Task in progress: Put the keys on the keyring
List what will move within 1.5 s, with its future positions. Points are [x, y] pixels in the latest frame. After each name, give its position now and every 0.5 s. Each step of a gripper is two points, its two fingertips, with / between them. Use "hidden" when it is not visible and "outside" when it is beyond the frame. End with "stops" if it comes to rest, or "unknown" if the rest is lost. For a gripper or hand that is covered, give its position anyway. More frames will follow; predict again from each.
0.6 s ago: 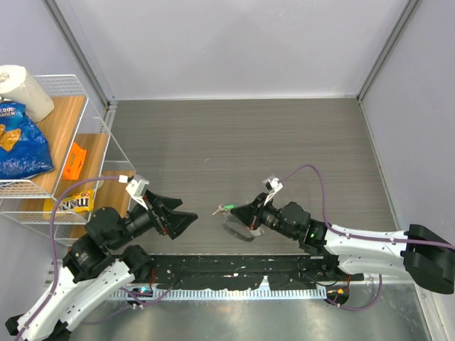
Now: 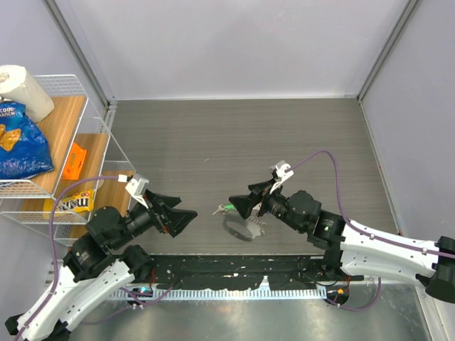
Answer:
robot's left gripper: [181, 199]/[196, 211] [174, 191]/[192, 203] [171, 187]/[189, 200] [170, 186]/[188, 199]
robot's right gripper: [230, 198]/[248, 186] [242, 175]/[266, 163] [253, 167]/[279, 156] [254, 168]/[280, 155]

